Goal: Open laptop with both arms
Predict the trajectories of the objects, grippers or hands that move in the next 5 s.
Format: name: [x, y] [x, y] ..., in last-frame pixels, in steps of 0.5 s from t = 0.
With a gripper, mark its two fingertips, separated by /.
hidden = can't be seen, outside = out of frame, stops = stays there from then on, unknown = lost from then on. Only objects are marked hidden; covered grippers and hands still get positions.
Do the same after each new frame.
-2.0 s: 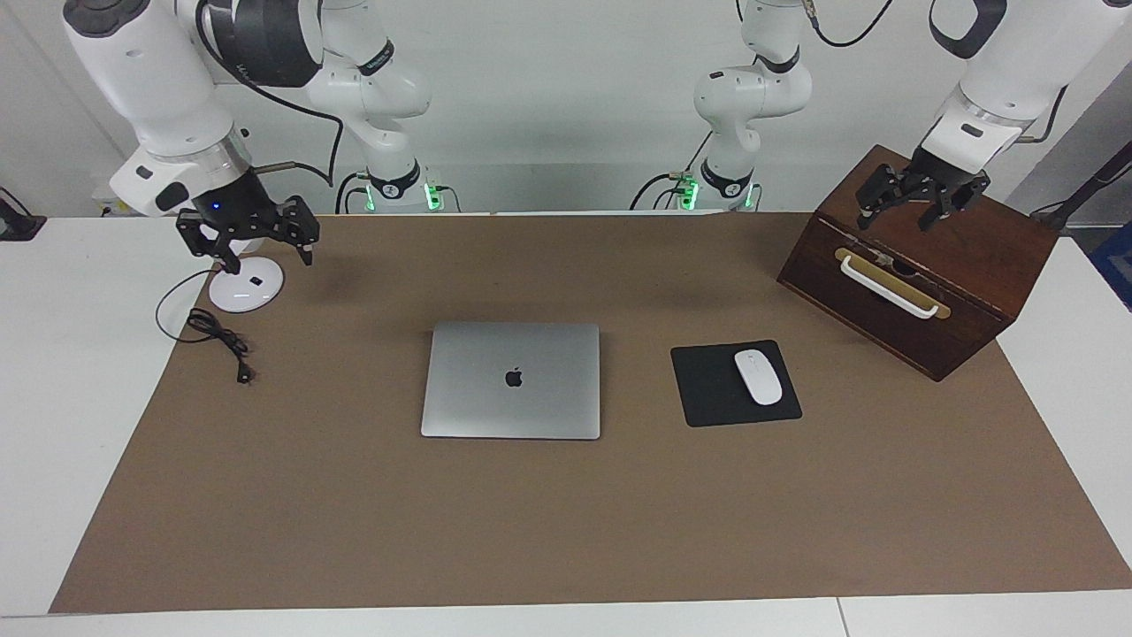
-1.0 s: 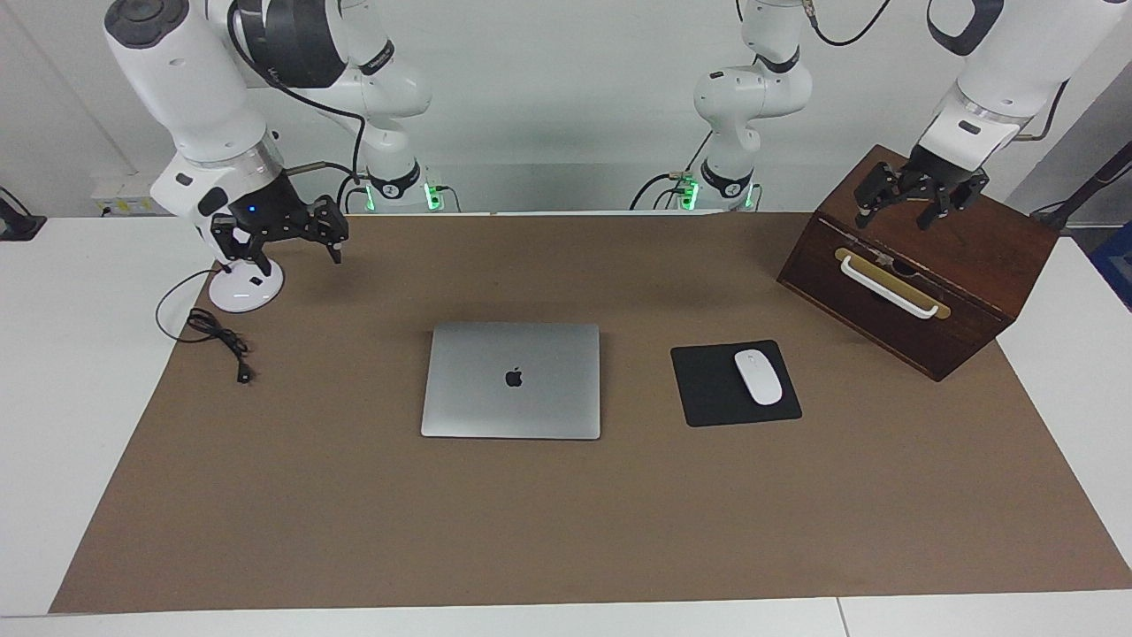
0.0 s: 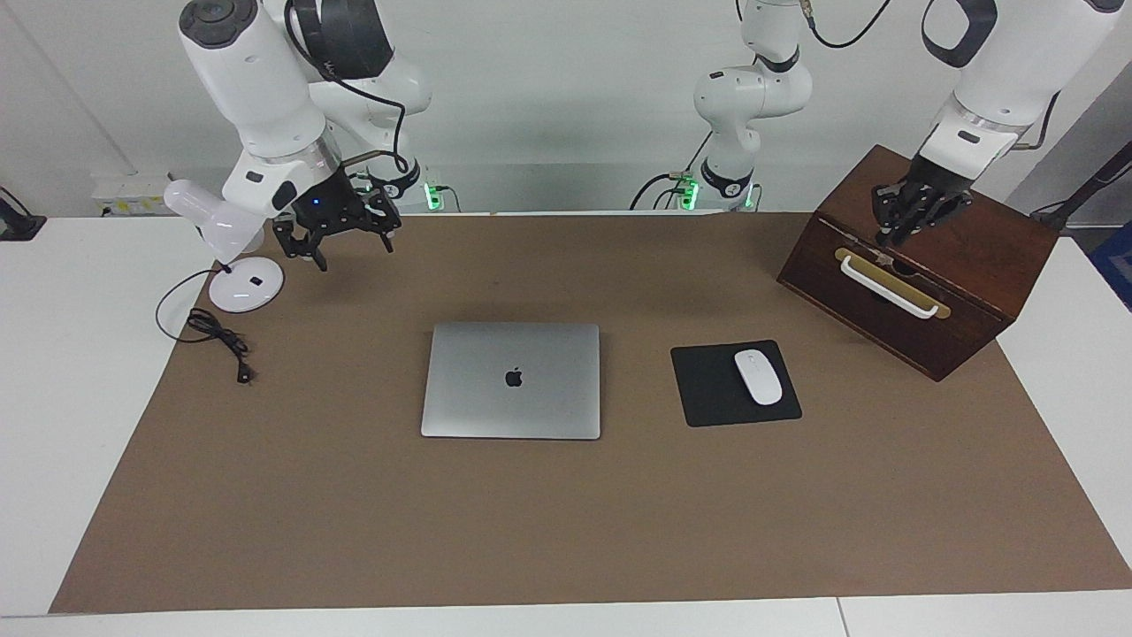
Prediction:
robot's left gripper: [881, 241]/[895, 241] [902, 258]/[903, 258] [843, 284]/[844, 284] [751, 291]/[752, 291] [670, 294]/[671, 294] [636, 313]/[636, 314] [611, 312]/[611, 313] [591, 321]/[592, 321] [587, 335]/[587, 335] stops
robot's right gripper: [326, 266]/[387, 250] [359, 267]/[416, 248] [393, 264]/[445, 243] [417, 270]/[465, 249] [437, 275]/[481, 252] [453, 287]/[491, 264] [465, 296]/[495, 273] [470, 302]/[499, 279] stops

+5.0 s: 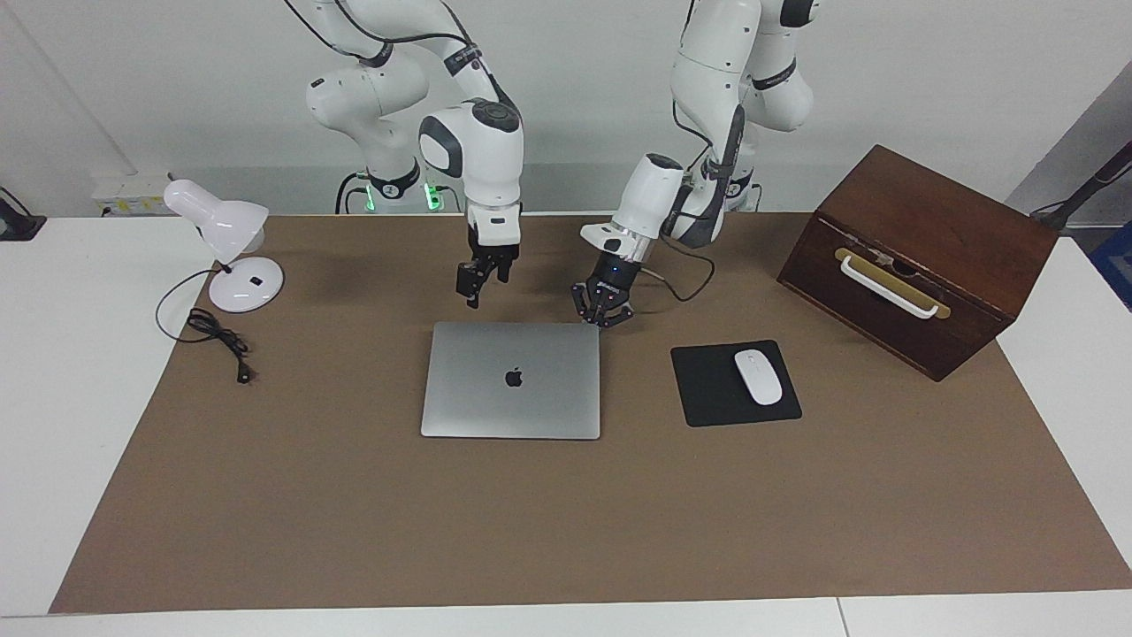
robot's right gripper: [474, 307]/[502, 284] [483, 320]/[509, 296] [477, 330]/[505, 306] [479, 336]/[507, 312] [481, 340]/[509, 315] [477, 348]/[507, 323] [480, 350]/[509, 325] [483, 360]/[513, 334] [473, 381]/[508, 355] [452, 394]/[493, 367] [416, 423]/[465, 390]

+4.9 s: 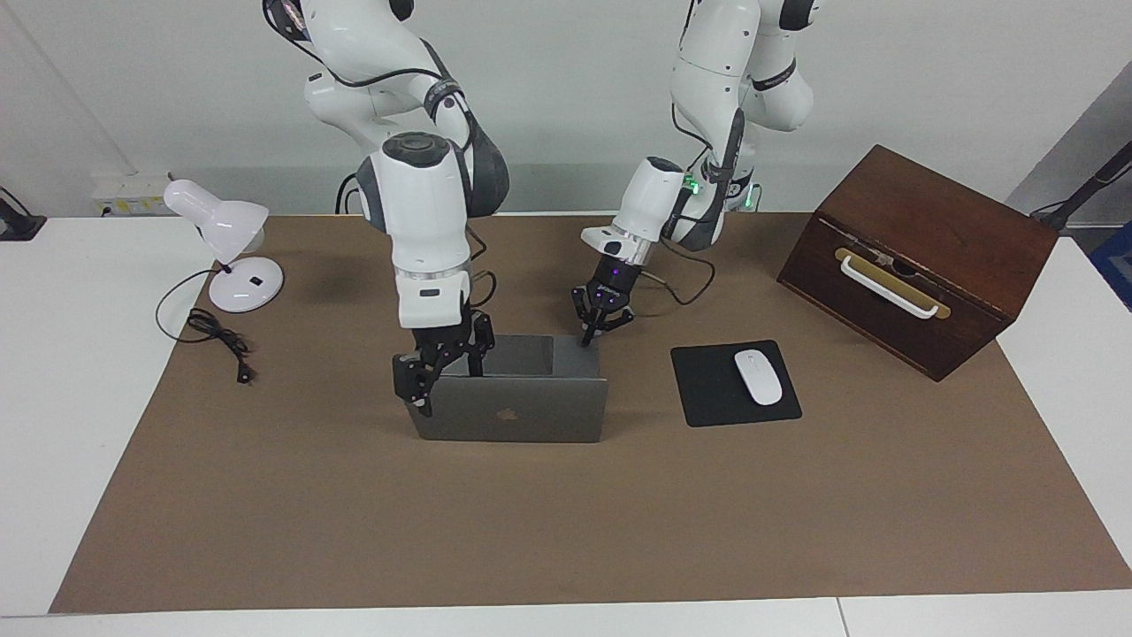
robot's left gripper: [585, 345]/[585, 345] [585, 345]/[585, 345] [585, 345]/[585, 345] [589, 344]/[589, 344] [612, 313]/[612, 313] [653, 256]/[682, 265] [714, 215]/[768, 228] [815, 191]/[869, 198] [881, 189]/[934, 187] [884, 213]/[937, 210] [882, 207]/[935, 204]
robot's right gripper: [422, 417]/[470, 384] [408, 434]/[460, 401] [412, 432]/[465, 398] [400, 387]/[454, 353] [354, 304]/[416, 282] [336, 262]/[398, 248] [322, 246]/[384, 237] [308, 251]/[371, 244] [294, 250]/[355, 250] [283, 242]/[345, 244] [273, 244]/[334, 248]

